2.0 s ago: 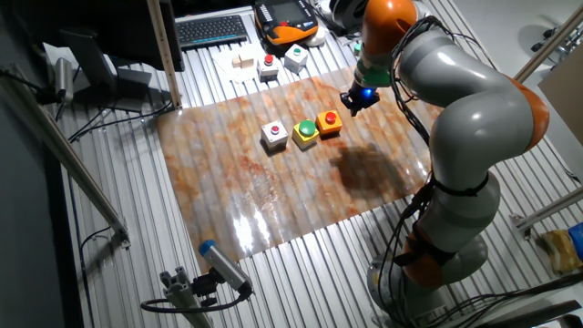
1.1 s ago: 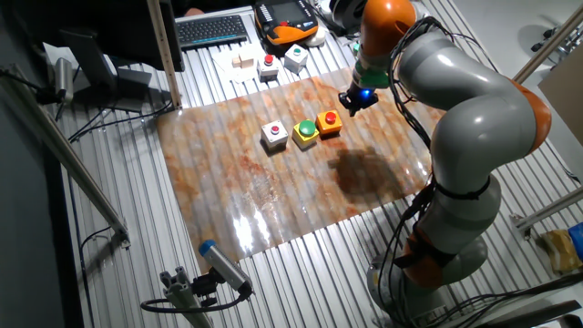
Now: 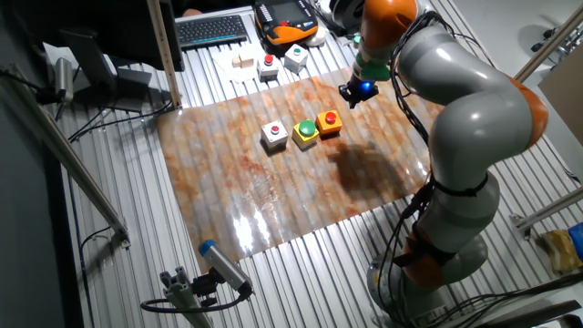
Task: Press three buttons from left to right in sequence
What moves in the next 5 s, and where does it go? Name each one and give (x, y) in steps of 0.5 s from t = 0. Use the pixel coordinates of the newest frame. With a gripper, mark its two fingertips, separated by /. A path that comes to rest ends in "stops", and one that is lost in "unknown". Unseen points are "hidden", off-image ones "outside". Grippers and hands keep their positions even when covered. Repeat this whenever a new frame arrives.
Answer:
gripper: (350, 106)/(350, 106) (350, 106)/(350, 106) (350, 106)/(350, 106) (343, 103)/(343, 103) (335, 106)/(335, 106) (331, 112)/(331, 112) (330, 114)/(330, 114) (330, 115)/(330, 115) (329, 117)/(329, 117) (329, 118)/(329, 118) (332, 111)/(332, 111)

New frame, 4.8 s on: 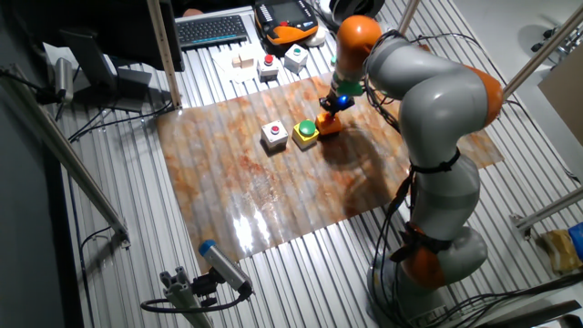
gripper: (330, 115)/(330, 115) (335, 108)/(335, 108) (335, 107)/(335, 107) (335, 107)/(335, 107) (335, 106)/(335, 106) (335, 107)/(335, 107) (325, 106)/(325, 106) (309, 115)/(309, 115) (306, 119)/(306, 119) stops

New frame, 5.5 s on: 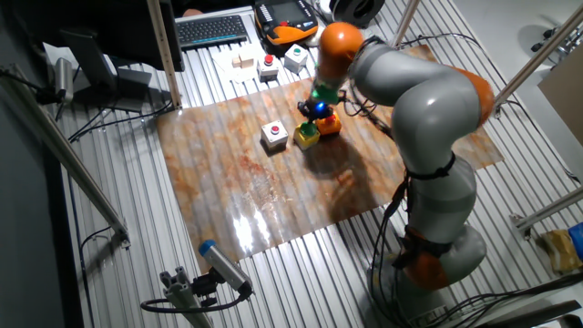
gripper: (309, 121)/(309, 121) (312, 118)/(312, 118) (312, 118)/(312, 118) (312, 117)/(312, 117) (308, 117)/(308, 117) (296, 119)/(296, 119) stops

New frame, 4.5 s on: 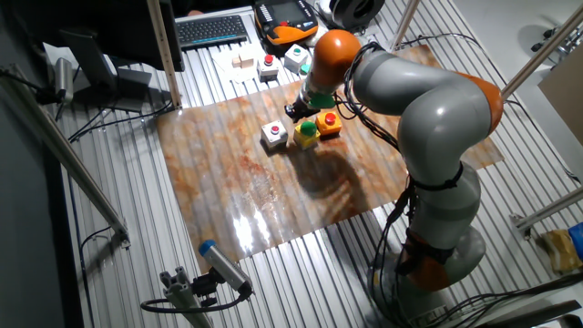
gripper: (294, 120)/(294, 120) (294, 120)/(294, 120) (287, 119)/(287, 119) (288, 119)/(288, 119) (288, 119)/(288, 119) (289, 119)/(289, 119) (289, 119)/(289, 119) (289, 119)/(289, 119) (289, 119)/(289, 119) (289, 119)/(289, 119) (283, 115)/(283, 115)

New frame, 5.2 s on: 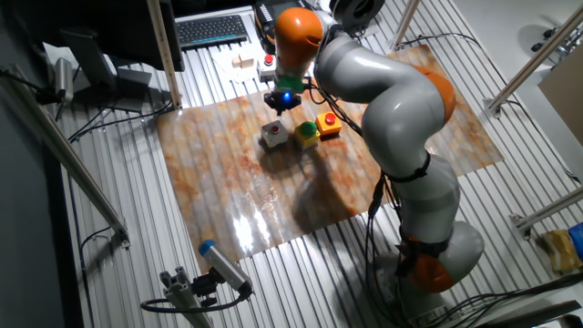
gripper: (278, 113)/(278, 113) (272, 119)/(274, 119) (266, 121)/(273, 121) (265, 122)/(273, 122) (265, 122)/(273, 122) (265, 122)/(273, 122) (265, 121)/(273, 122) (265, 122)/(273, 123) (266, 125)/(274, 126) stops

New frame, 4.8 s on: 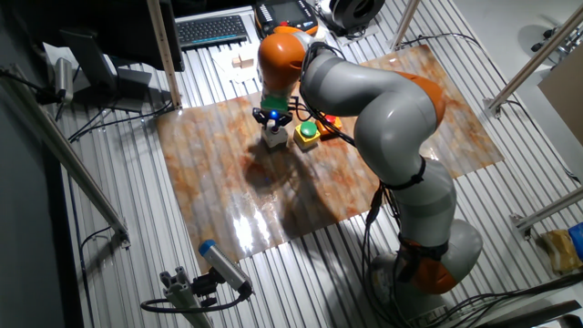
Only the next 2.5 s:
gripper: (266, 127)/(274, 128) (265, 126)/(273, 128) (267, 124)/(275, 125) (272, 119)/(275, 119) (277, 116)/(277, 116) (276, 116)/(276, 116)

